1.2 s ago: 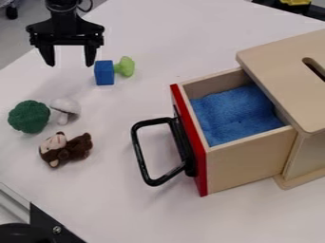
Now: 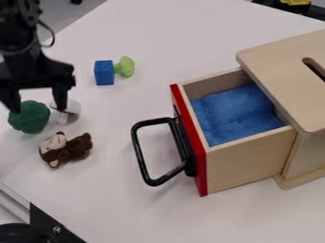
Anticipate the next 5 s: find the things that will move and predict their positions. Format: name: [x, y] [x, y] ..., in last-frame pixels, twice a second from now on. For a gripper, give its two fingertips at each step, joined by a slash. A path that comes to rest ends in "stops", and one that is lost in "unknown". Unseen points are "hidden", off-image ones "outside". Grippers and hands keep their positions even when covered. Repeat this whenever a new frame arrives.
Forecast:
brown plush monkey: [65, 149] [65, 146] [66, 142] [65, 142] [63, 145] [66, 118] [109, 68] [145, 40] [163, 52] [178, 66] [182, 65]
black robot gripper: [16, 112]/[62, 110] [28, 128]/[70, 128] [41, 144]/[77, 146] [47, 153]/[74, 155] [49, 157]/[64, 158] [51, 132]/[67, 132] [94, 80]/[109, 80] [131, 51]/[144, 52] [150, 60]/[162, 62] [165, 73]/[176, 75] [162, 67]/[186, 70]

